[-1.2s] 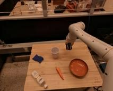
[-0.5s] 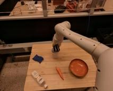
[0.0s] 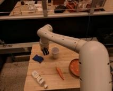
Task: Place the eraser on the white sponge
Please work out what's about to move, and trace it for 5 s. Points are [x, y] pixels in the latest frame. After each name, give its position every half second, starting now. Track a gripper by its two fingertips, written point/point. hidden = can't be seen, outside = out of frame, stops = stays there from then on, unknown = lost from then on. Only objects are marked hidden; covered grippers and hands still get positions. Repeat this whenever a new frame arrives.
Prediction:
black eraser with white stripes: [45, 50] [43, 54] [41, 57] [39, 58] [37, 60] [36, 62] stops
robot's right gripper: [44, 51]/[43, 51] [37, 57]/[36, 57] [40, 59]/[38, 60] [42, 57]/[35, 62] [41, 56]/[32, 62] [42, 51]/[32, 57] stops

